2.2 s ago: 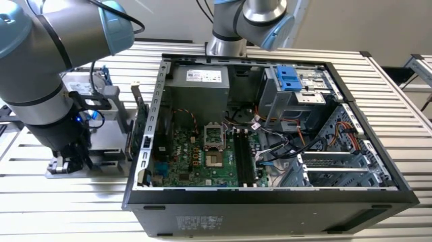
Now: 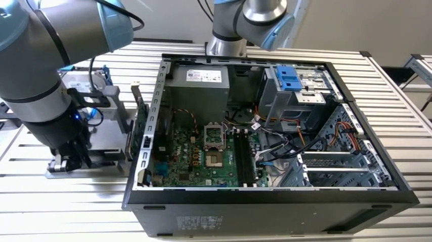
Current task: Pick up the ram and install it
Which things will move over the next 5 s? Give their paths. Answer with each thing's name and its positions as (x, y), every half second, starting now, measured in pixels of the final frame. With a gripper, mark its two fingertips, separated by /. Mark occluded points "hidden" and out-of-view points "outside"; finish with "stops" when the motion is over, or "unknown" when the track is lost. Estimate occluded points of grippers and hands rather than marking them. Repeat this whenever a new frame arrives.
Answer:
RAM stick: (84, 164) (83, 163) (82, 161) (81, 160) (80, 159) (79, 158) (78, 157) (77, 156) (76, 155) stops
gripper: (85, 166)/(85, 166) (84, 164)/(84, 164) (83, 163)/(83, 163) (82, 161)/(82, 161) (81, 160)/(81, 160) (81, 159)/(81, 159) (80, 158)/(80, 158) (79, 157)/(79, 157) (78, 156)/(78, 156) stops

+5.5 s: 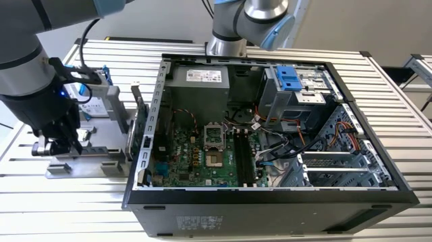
RAM stick: (73, 151) (72, 150) (71, 149) (69, 147) (68, 146) (67, 144) (66, 142) (64, 140) (63, 137) (61, 135) (59, 134)
gripper: (76, 152)/(76, 152) (75, 150)/(75, 150) (74, 149)/(74, 149) (73, 148)/(73, 148) (72, 147)/(72, 147) (71, 145)/(71, 145) (69, 142)/(69, 142) (67, 140)/(67, 140) (65, 137)/(65, 137) (64, 135)/(64, 135) (62, 133)/(62, 133)

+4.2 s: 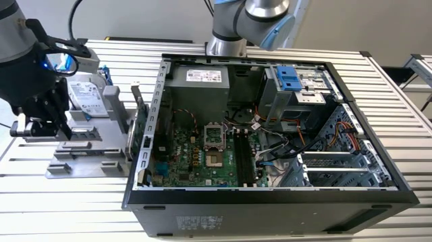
RAM stick: (62, 136) (60, 135) (59, 133) (57, 131) (56, 129) (54, 127) (52, 124) (50, 121) (48, 118) (45, 115) (43, 112)
gripper: (65, 137)/(65, 137) (63, 135)/(63, 135) (62, 133)/(62, 133) (60, 131)/(60, 131) (59, 129)/(59, 129) (57, 126)/(57, 126) (55, 124)/(55, 124) (53, 121)/(53, 121) (50, 117)/(50, 117) (48, 114)/(48, 114) (46, 112)/(46, 112)

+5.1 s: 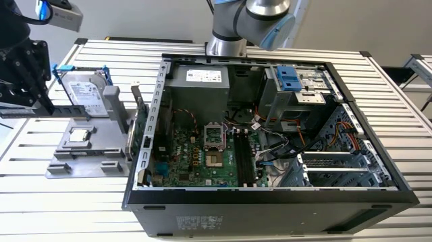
RAM stick: (43, 112) (43, 112) (44, 112) (47, 112) (50, 112) (54, 112) (58, 112) (62, 112) (65, 112) (68, 112) (71, 112)
gripper: (46, 111)/(46, 111) (46, 111)/(46, 111) (47, 111)/(47, 111) (52, 111)/(52, 111) (56, 111)/(56, 111) (60, 111)/(60, 111) (64, 111)/(64, 111) (69, 111)/(69, 111) (73, 112)/(73, 112) (76, 112)/(76, 112) (79, 112)/(79, 112)

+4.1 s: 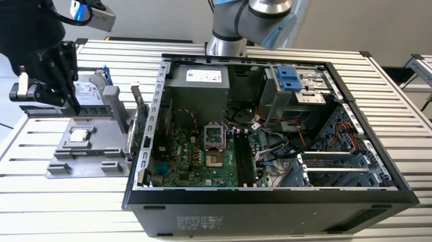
RAM stick: (66, 112) (69, 112) (72, 112) (74, 112) (77, 112) (79, 112) (81, 112) (83, 112) (86, 112) (88, 112) (90, 112)
gripper: (73, 112)/(73, 112) (77, 112)/(77, 112) (80, 112)/(80, 112) (82, 112)/(82, 112) (84, 112)/(84, 112) (87, 112)/(87, 112) (88, 112)/(88, 112) (90, 112)/(90, 112) (92, 112)/(92, 112) (94, 112)/(94, 112) (96, 112)/(96, 112)

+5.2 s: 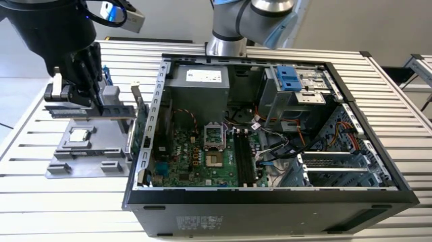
RAM stick: (90, 112) (92, 112) (94, 112) (95, 112) (97, 112) (98, 112) (99, 112) (103, 112) (108, 112) (112, 112) (115, 112)
gripper: (97, 112)/(97, 112) (98, 112)/(98, 112) (100, 112)/(100, 112) (101, 112)/(101, 112) (103, 112)/(103, 112) (104, 112)/(104, 112) (106, 112)/(106, 112) (110, 112)/(110, 112) (115, 112)/(115, 112) (119, 112)/(119, 112) (122, 112)/(122, 112)

